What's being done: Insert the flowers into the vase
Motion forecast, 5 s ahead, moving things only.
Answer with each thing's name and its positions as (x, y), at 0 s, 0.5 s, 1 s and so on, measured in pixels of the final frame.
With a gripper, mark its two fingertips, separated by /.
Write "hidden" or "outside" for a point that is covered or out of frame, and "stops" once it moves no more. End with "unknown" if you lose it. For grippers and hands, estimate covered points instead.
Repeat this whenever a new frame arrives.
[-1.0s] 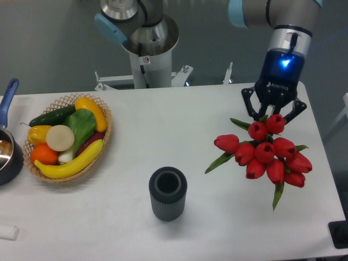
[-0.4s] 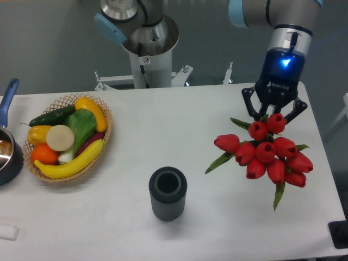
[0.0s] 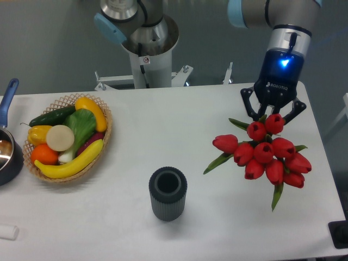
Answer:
red tulip bouquet: (265, 154) (259, 151) (235, 143) (212, 139) (188, 136) (169, 136) (163, 148) (163, 160) (160, 168) (156, 174) (154, 183)
gripper: (265, 142)/(255, 139) (258, 142)/(249, 139) (240, 146)/(231, 141) (205, 142)/(196, 135) (192, 143)/(184, 136) (177, 157)/(170, 150) (168, 165)/(161, 157) (170, 173)/(163, 165) (167, 177)/(161, 170) (165, 181)/(158, 173) (171, 187)/(159, 172)

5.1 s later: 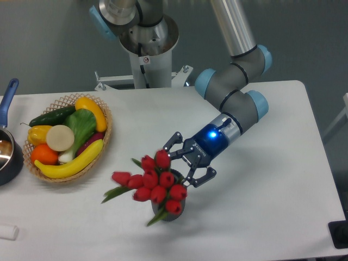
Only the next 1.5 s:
red tulip bouquet: (154, 185) (154, 182) (154, 179) (154, 177)
gripper: (174, 188)/(158, 170) (185, 188)/(161, 163) (206, 173)/(179, 153) (295, 121)/(257, 116)

